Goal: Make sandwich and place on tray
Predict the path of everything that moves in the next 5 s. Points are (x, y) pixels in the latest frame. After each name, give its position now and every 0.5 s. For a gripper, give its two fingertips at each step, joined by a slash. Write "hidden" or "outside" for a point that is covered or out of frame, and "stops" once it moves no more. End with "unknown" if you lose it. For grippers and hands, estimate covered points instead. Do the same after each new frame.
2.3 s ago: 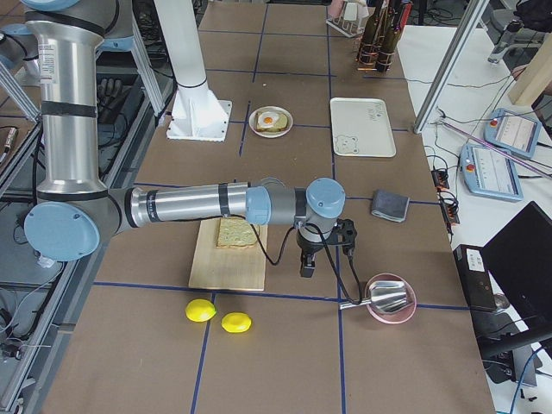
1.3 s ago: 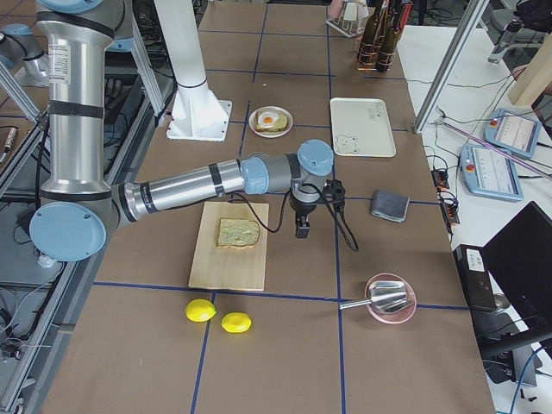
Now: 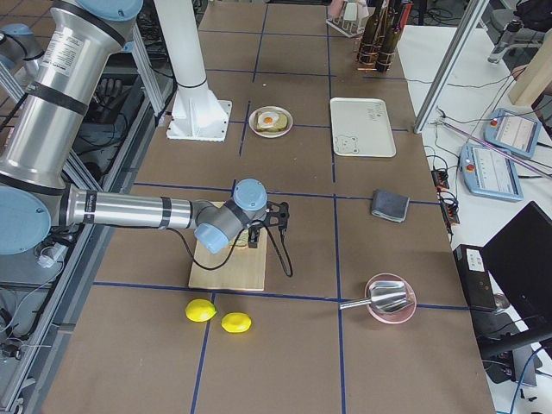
plain bread slice: (237, 233) (237, 233) (237, 233) (237, 233) (237, 233) (237, 233) (241, 225) (256, 195) (272, 165) hidden hidden
robot's right gripper: (257, 217)/(255, 241) (249, 222)/(246, 244) (240, 229)/(237, 248) (237, 235)/(234, 252) (235, 238)/(233, 252) (234, 243)/(233, 249) (235, 239)/(235, 242) (238, 219)/(238, 221) (265, 177)/(265, 179) (283, 136)/(282, 138) (274, 118)/(273, 119)

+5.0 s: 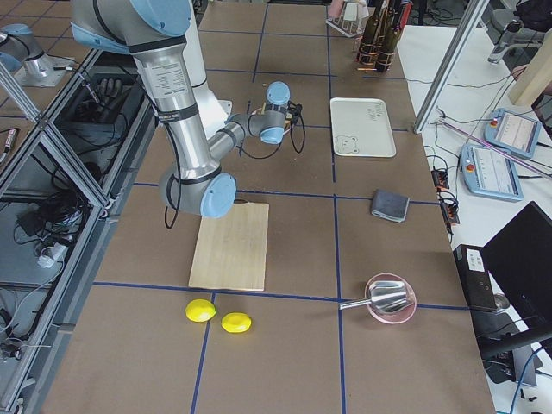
robot's left gripper: outside outside outside outside outside (308, 28)/(306, 31) (289, 65)/(290, 68) (275, 91)/(275, 94) (265, 101)/(266, 104) (265, 105)/(265, 108) (265, 108)/(265, 109)
robot's right gripper: (273, 118)/(273, 119) (268, 119)/(268, 120) (267, 120)/(266, 121) (266, 119)/(264, 124) (279, 112)/(272, 130) (301, 127)/(291, 147) (308, 147)/(299, 169) (311, 158)/(304, 180) stops

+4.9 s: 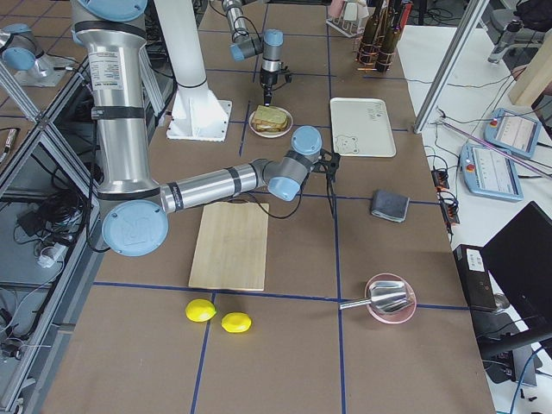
plain bread slice: (270, 116) (273, 115) (277, 114) (295, 113) (335, 112) (361, 112) (363, 115) stops
round white plate: (271, 122) (274, 121) (277, 120) (295, 119) (335, 118) (360, 118) (362, 121) stops
bread slice with fried egg: (271, 122) (274, 121) (277, 120) (295, 120) (335, 119) (360, 119) (362, 122) stops
robot's left gripper: (265, 107)/(265, 109) (265, 109)/(266, 110) (266, 109)/(266, 110) (284, 101)/(284, 101) (324, 104)/(325, 104) (342, 110)/(342, 110) (344, 112)/(344, 112) (342, 112)/(346, 112) (337, 96)/(341, 97) (332, 66)/(334, 68) (333, 27)/(332, 29)
robot's right gripper: (310, 160)/(302, 182) (309, 160)/(302, 182) (309, 160)/(302, 182) (309, 159)/(302, 181) (310, 160)/(303, 182) (310, 159)/(303, 181) (310, 160)/(303, 182) (310, 159)/(303, 181) (312, 161)/(304, 183) (319, 175)/(315, 198) (331, 206)/(331, 232)

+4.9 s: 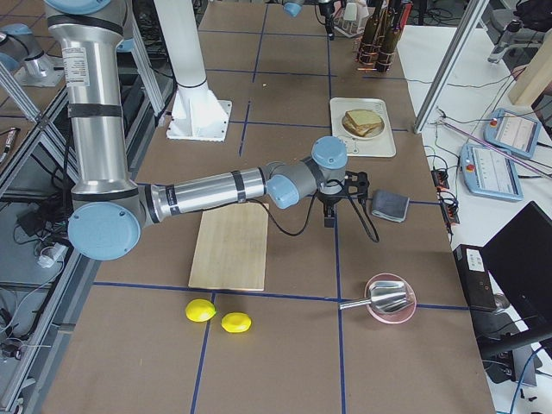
robot's left gripper: (332, 36)/(331, 38) outside outside outside outside outside outside outside outside stops
robot's right gripper: (330, 199)/(329, 224) (329, 218)/(332, 246) (323, 221)/(326, 249) (319, 226)/(321, 254) (318, 227)/(320, 255) (318, 227)/(320, 255) (316, 229)/(318, 258) (309, 239)/(309, 268) (307, 241)/(306, 270) (310, 237)/(310, 266) (312, 239)/(313, 268)

